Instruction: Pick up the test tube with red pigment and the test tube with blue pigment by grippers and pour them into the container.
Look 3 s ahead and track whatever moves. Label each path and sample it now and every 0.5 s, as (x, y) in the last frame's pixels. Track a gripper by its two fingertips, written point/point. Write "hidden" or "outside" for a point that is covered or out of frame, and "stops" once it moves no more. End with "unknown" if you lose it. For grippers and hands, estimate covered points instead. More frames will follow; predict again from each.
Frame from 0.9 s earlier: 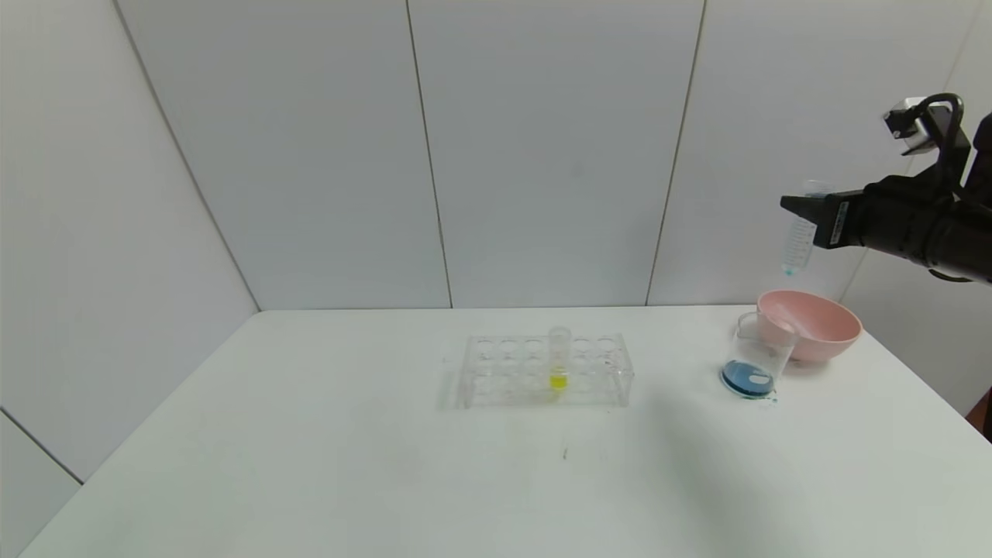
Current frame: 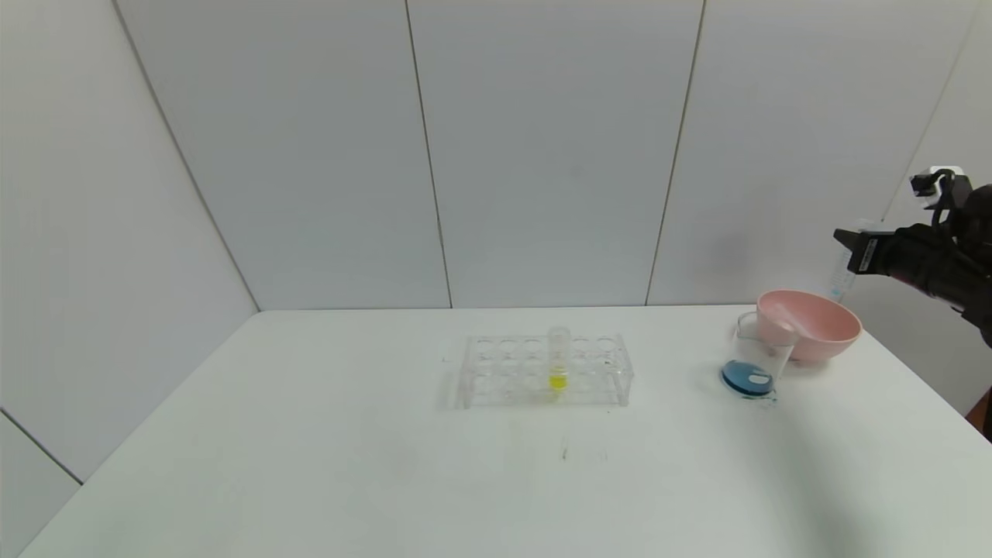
clear test tube with blue residue: (849, 260) (840, 284) (831, 307) (823, 329) stops
robot's right gripper: (838, 233)/(856, 233) (822, 252)/(839, 252) (802, 256)/(844, 257) (754, 249)/(805, 251) (743, 220)/(807, 219) (958, 135)/outside outside

